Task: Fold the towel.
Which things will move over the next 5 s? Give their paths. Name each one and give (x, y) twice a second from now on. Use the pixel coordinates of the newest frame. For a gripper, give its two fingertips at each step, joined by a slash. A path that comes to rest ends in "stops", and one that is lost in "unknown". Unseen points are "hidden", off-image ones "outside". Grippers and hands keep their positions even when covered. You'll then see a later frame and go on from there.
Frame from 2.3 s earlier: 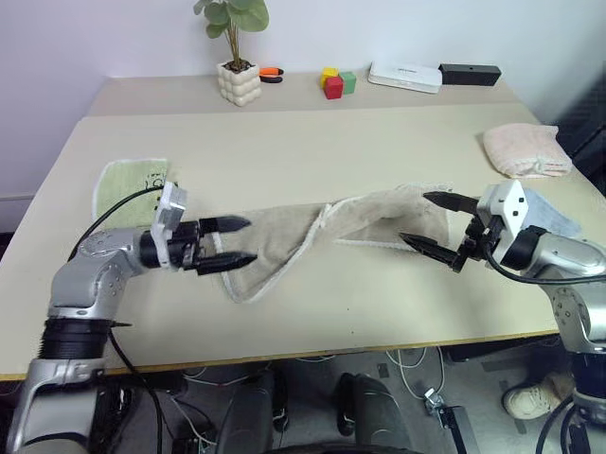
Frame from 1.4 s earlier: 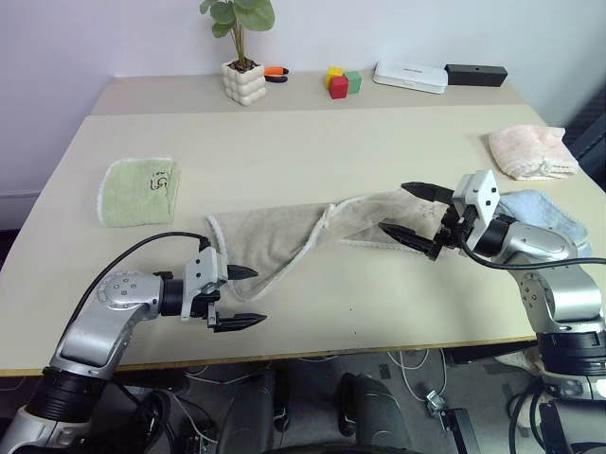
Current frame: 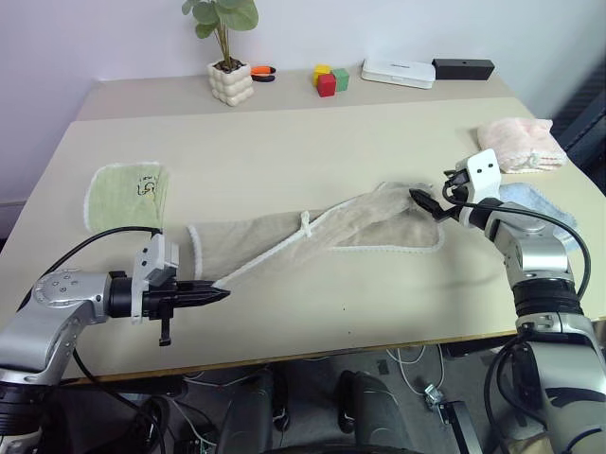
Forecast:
beige towel with white trim: (315, 234) (315, 235) (316, 238) (317, 239) (316, 239) (319, 238) (330, 232) (331, 214) (321, 219) (311, 224) (306, 228)
left gripper: (229, 291)/(230, 294) (229, 287)/(229, 289) (232, 282)/(232, 284) (235, 281)/(235, 284) (237, 283)/(237, 285) (238, 279)/(238, 282) (238, 246)/(238, 249) (229, 191)/(230, 194) (210, 216)/(211, 219) (191, 242)/(192, 244) (181, 258)/(181, 260)
right gripper: (433, 184)/(409, 190) (418, 210)/(405, 214) (414, 232)/(402, 241) (434, 207)/(414, 227) (442, 181)/(416, 201) (421, 189)/(396, 200) (414, 177)/(401, 183) (419, 149)/(417, 151) (426, 172)/(423, 174) (432, 194)/(429, 197) (439, 207)/(437, 210)

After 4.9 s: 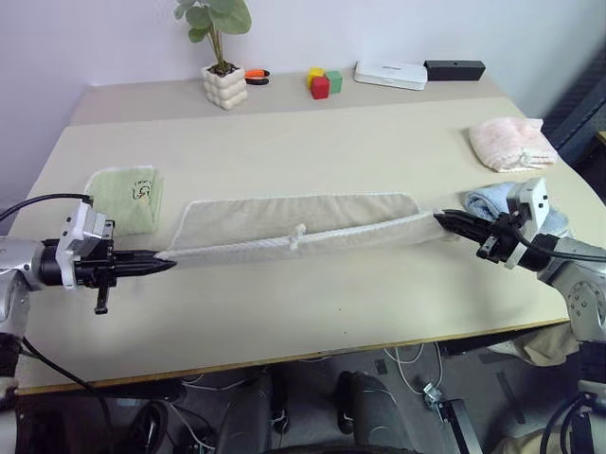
beige towel with white trim: (303, 228) (313, 224) (312, 217) (312, 215) (310, 219) stops
left gripper: (176, 262)/(176, 264) (194, 233)/(195, 236) (204, 204)/(205, 207) (208, 202)/(210, 205) (202, 181)/(218, 196) (235, 159)/(242, 164) (238, 180)/(241, 182) (226, 197)/(237, 202) (221, 186)/(240, 203) (235, 175)/(247, 205) (234, 179)/(244, 214)
right gripper: (437, 212)/(434, 215) (441, 190)/(438, 192) (433, 175)/(430, 178) (425, 174)/(421, 178) (437, 168)/(415, 182) (406, 157)/(398, 163) (404, 177)/(400, 178) (424, 183)/(408, 187) (440, 191)/(417, 192) (427, 235)/(418, 218) (424, 237)/(415, 211)

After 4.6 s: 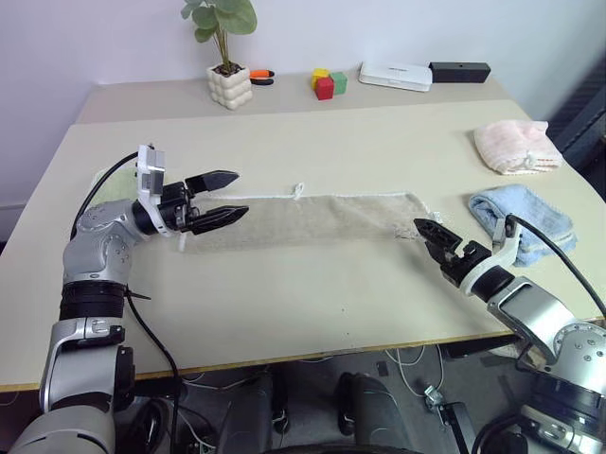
beige towel with white trim: (309, 219) (309, 219) (313, 219) (306, 219) (298, 219) (289, 219) (287, 221) (285, 221) (283, 221) (286, 222) (289, 222)
left gripper: (239, 175)/(249, 207) (233, 180)/(243, 216) (231, 180)/(243, 216) (228, 181)/(242, 217) (226, 183)/(241, 219) (224, 184)/(240, 220) (224, 183)/(240, 218) (226, 194)/(241, 223) (225, 224)/(240, 233) (217, 237)/(230, 230) (209, 251)/(219, 228)
right gripper: (425, 241)/(414, 219) (424, 236)/(415, 209) (429, 221)/(425, 214) (393, 221)/(390, 217) (346, 224)/(343, 221) (299, 227)/(296, 224) (314, 191)/(304, 195) (326, 182)/(316, 187) (320, 210)/(316, 215) (336, 199)/(323, 215) (352, 188)/(331, 215)

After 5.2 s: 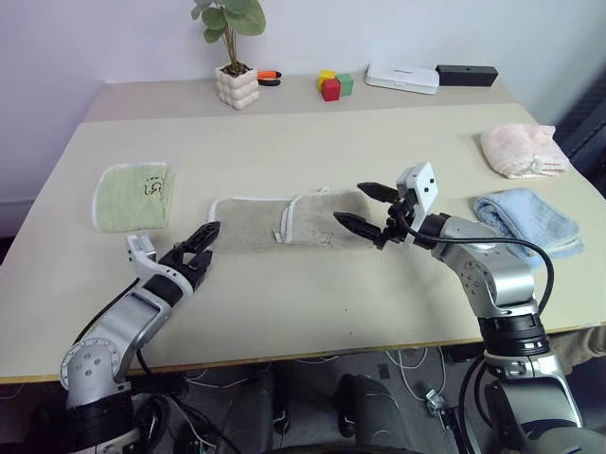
beige towel with white trim: (290, 222) (303, 220) (334, 205) (346, 219) (346, 219) (346, 219) (336, 219) (332, 218) (332, 218) (349, 204) (370, 187)
left gripper: (212, 251)/(221, 221) (236, 220)/(238, 218) (346, 187)/(347, 189) (390, 245)/(391, 247) (361, 187)/(381, 194) (342, 186)/(346, 187) (325, 196)/(328, 196) (329, 169)/(332, 166) (279, 162)/(300, 169) (270, 175)/(288, 191) (271, 184)/(289, 203)
right gripper: (357, 184)/(333, 213) (399, 191)/(373, 220) (435, 186)/(406, 219) (470, 183)/(432, 214) (456, 152)/(420, 174) (376, 177)/(371, 179) (380, 202)/(376, 204) (417, 153)/(412, 151) (357, 204)/(353, 201) (367, 206)/(362, 199) (387, 187)/(384, 184)

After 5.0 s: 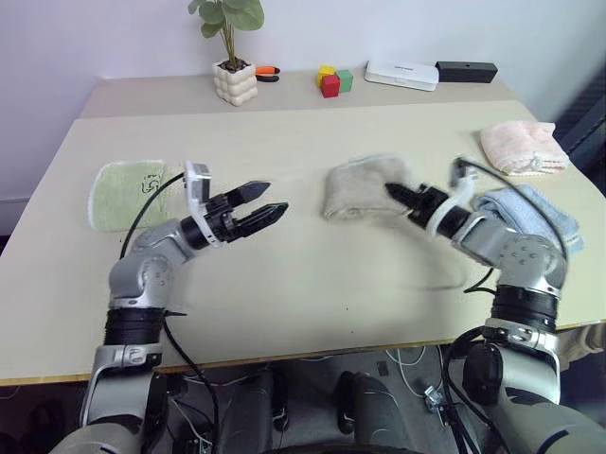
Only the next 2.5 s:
beige towel with white trim: (370, 187) (559, 164) (551, 184) (544, 200) (547, 202) (540, 201)
left gripper: (271, 184)/(289, 203) (327, 167)/(333, 198) (330, 175)/(337, 209) (333, 181)/(341, 217) (341, 178)/(348, 215) (332, 174)/(343, 210)
right gripper: (387, 187)/(384, 184) (597, 159)/(597, 153) (573, 191)/(573, 185) (555, 218)/(554, 211) (556, 231)/(555, 207) (591, 184)/(594, 159)

